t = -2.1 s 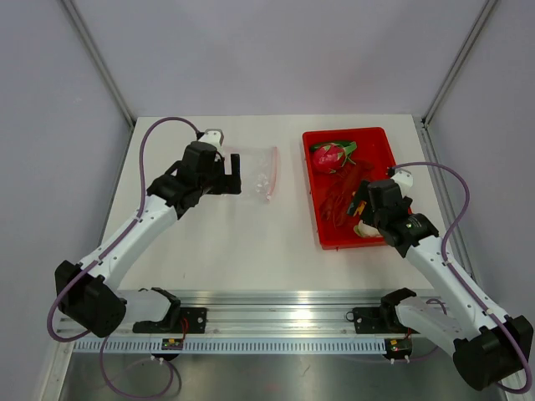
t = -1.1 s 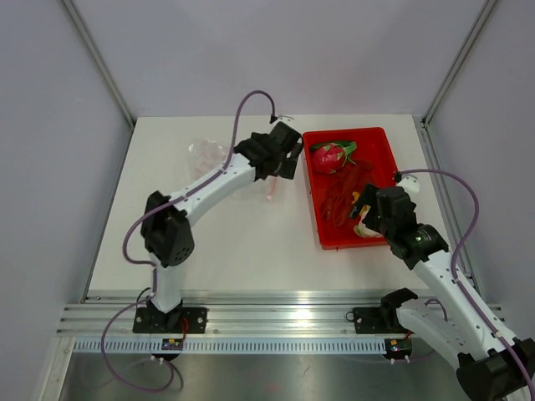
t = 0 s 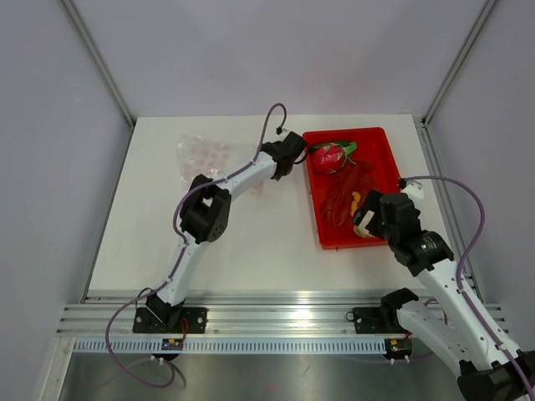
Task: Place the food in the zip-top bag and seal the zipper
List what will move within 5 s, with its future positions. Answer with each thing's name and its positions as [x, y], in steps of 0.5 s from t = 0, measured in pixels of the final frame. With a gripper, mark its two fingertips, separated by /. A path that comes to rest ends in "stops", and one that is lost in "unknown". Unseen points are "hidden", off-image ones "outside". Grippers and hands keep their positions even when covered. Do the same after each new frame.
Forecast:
clear zip-top bag: [220, 165] [229, 167] [238, 170] [235, 174] [233, 178] [233, 181] [236, 182] [244, 183] stops
robot's left gripper: [259, 171]/[260, 171] [246, 155]/[246, 155] [260, 168]/[260, 168] [258, 168]/[258, 168] [252, 166]/[254, 166] [247, 173]/[262, 174] [251, 181]/[253, 181] [255, 179]/[256, 179] [261, 181]/[262, 181] [265, 181]/[265, 181] [266, 182]/[266, 182]
robot's right gripper: [357, 213]/[383, 225] [323, 191]/[347, 202] [283, 179]/[304, 189] [270, 174]/[286, 183] [266, 183]/[266, 183] [262, 182]/[262, 182] [265, 180]/[265, 180] [279, 180]/[292, 184] [337, 161]/[358, 173] [354, 177]/[373, 191] [344, 166]/[359, 179]

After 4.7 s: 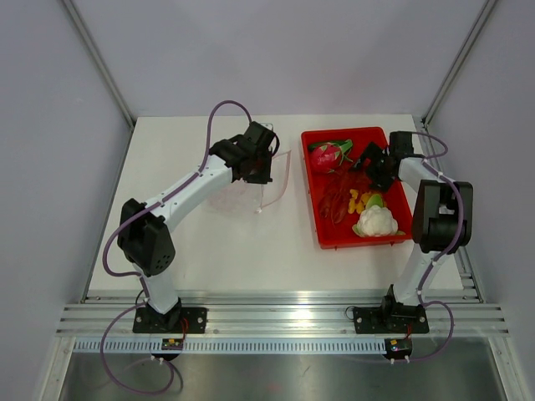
red toy lobster: [344, 189] [333, 181] [332, 173] [335, 192] [334, 201] [334, 200] [332, 199] [326, 191] [320, 181] stops
red plastic tray: [355, 187] [347, 182] [343, 183] [343, 183] [343, 183] [343, 183] [343, 183] [343, 183] [343, 183] [341, 182] [339, 180]
pink dragon fruit: [329, 157] [319, 153] [316, 153] [316, 153] [316, 153] [316, 153] [316, 153] [316, 153] [316, 152] stops
white cauliflower: [376, 220] [365, 215] [360, 215] [361, 216] [361, 216] [361, 216] [359, 217] [357, 215] stops
yellow ginger root: [361, 201] [351, 196] [347, 196] [347, 194] [347, 194] [347, 194] [346, 194] [345, 195] [345, 194] stops
green cucumber: [329, 145] [319, 142] stops
robot's right gripper: [349, 171]/[367, 186] [344, 170]/[355, 179] [353, 167]/[353, 167] [354, 192]/[361, 198] [353, 190]/[369, 205] [351, 197]/[372, 208] [338, 196]/[355, 214] [328, 182]/[343, 202] [331, 172]/[334, 176] [323, 171]/[334, 187] [323, 170]/[328, 178]

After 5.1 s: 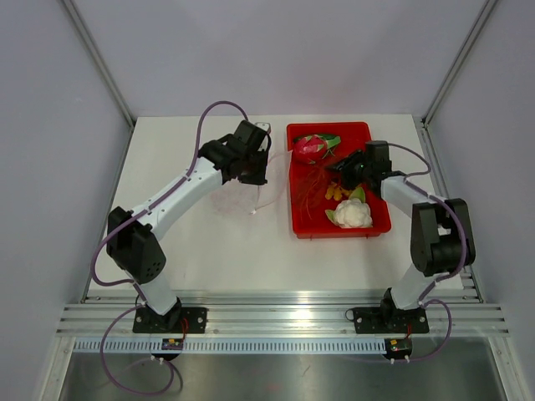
clear zip-top bag: [249, 182] [260, 175] [264, 178] [266, 178] [264, 181] [258, 183] [259, 182] [266, 184] [265, 189] [270, 186] [260, 197]
red toy lobster: [319, 178] [355, 154] [339, 130] [329, 131] [327, 123] [319, 136] [311, 147] [308, 159] [304, 168] [306, 170] [297, 181]
robot's left gripper: [264, 182]/[264, 182] [275, 173]/[275, 173] [283, 174]/[283, 174] [283, 172]/[283, 172] [284, 173]/[284, 173] [280, 171]/[281, 171] [283, 171]/[283, 171] [286, 166]/[286, 166] [292, 163]/[292, 163] [298, 159]/[298, 159] [298, 169]/[299, 169]
robot's right gripper: [327, 169]/[332, 178] [360, 144]/[368, 152] [347, 123]/[357, 131] [328, 128]/[339, 136] [329, 114]/[339, 123] [321, 132]/[330, 141] [311, 137]/[321, 145] [306, 151]/[316, 158] [306, 164]/[316, 170] [311, 159]/[319, 168] [304, 171]/[313, 179]

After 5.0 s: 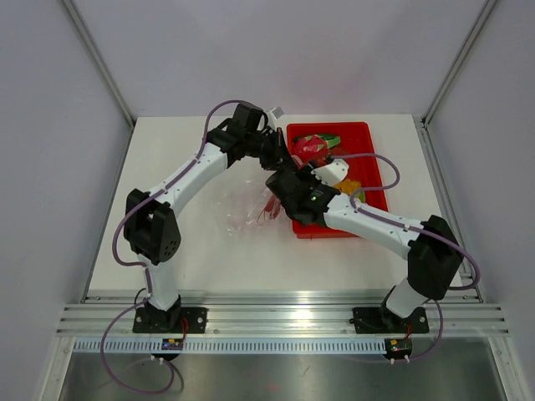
clear zip-top bag: [259, 198] [257, 205] [260, 197] [262, 195] [261, 195] [260, 193] [266, 203] [272, 211] stops
red toy lobster: [297, 182] [293, 189] [293, 183] [294, 184] [291, 183] [291, 180] [299, 181] [306, 181] [296, 188] [292, 193] [286, 198]
robot's left gripper: [298, 169]/[299, 169] [297, 167]/[297, 167] [299, 158]/[300, 158] [301, 157]/[301, 157] [301, 157]/[301, 157] [302, 155]/[302, 155] [301, 159]/[301, 159] [297, 170]/[297, 170] [297, 160]/[297, 160] [290, 177]/[290, 177] [291, 173]/[291, 174]
robot's right gripper: [302, 172]/[311, 180] [295, 180]/[306, 186] [300, 171]/[324, 182] [343, 173]/[361, 190] [333, 171]/[346, 188] [332, 165]/[343, 182] [339, 168]/[339, 168] [351, 153]/[351, 153] [340, 155]/[340, 155] [345, 158]/[345, 158] [326, 171]/[326, 171]

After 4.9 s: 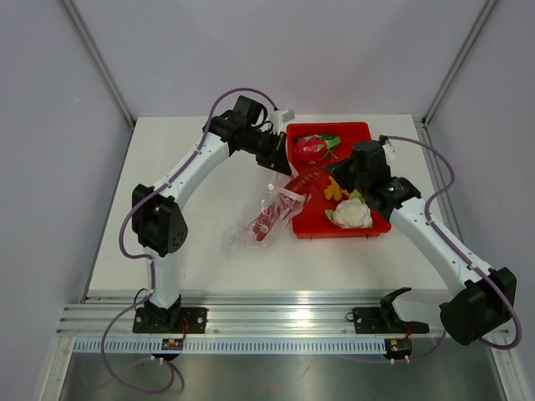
clear zip-top bag: [271, 212] [270, 203] [269, 195] [266, 191] [268, 191] [268, 190] [271, 186] [274, 183] [277, 181] stops
red toy lobster: [287, 200] [285, 192] [282, 184] [277, 184] [277, 191] [277, 190] [279, 184] stops
robot's left gripper: [291, 172]/[291, 172] [283, 175]/[283, 175] [281, 170]/[282, 170] [285, 173]/[286, 173] [283, 165]/[283, 165] [292, 160]/[292, 160] [289, 155]/[289, 155] stops
robot's right gripper: [329, 168]/[329, 168] [324, 158]/[324, 158] [322, 153]/[322, 153] [313, 156]/[313, 156] [316, 161]/[316, 161] [301, 164]/[301, 164] [309, 150]/[328, 159] [313, 166]/[326, 175] [313, 167]/[327, 178] [324, 173]/[333, 184] [321, 167]/[329, 177]

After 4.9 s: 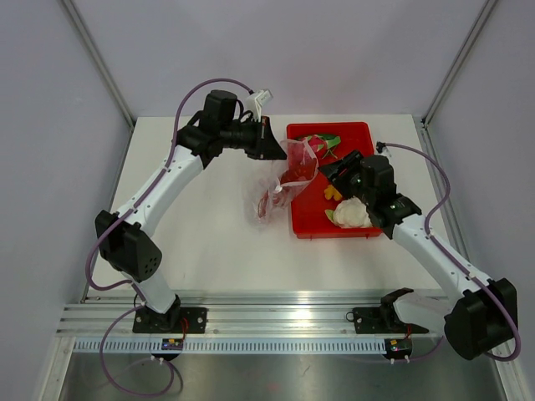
clear zip-top bag: [278, 180] [265, 160] [251, 139] [232, 163] [234, 170] [238, 175] [241, 177] stops
red toy lobster: [281, 185] [267, 164] [254, 143] [230, 167] [233, 173] [237, 178] [239, 180] [241, 182] stops
robot's left gripper: [286, 155]/[286, 155] [287, 156]/[287, 156] [244, 110]/[244, 110] [238, 140]/[238, 140] [234, 134]/[234, 134] [240, 160]/[256, 164] [244, 168]/[244, 168] stops
robot's right gripper: [321, 167]/[329, 177] [311, 177]/[312, 178] [271, 134]/[271, 134] [268, 174]/[268, 174] [264, 165]/[264, 165] [272, 189]/[272, 189] [272, 184]/[272, 184] [292, 164]/[314, 170] [323, 179]/[343, 177] [324, 180]/[342, 174] [334, 177]/[334, 177]

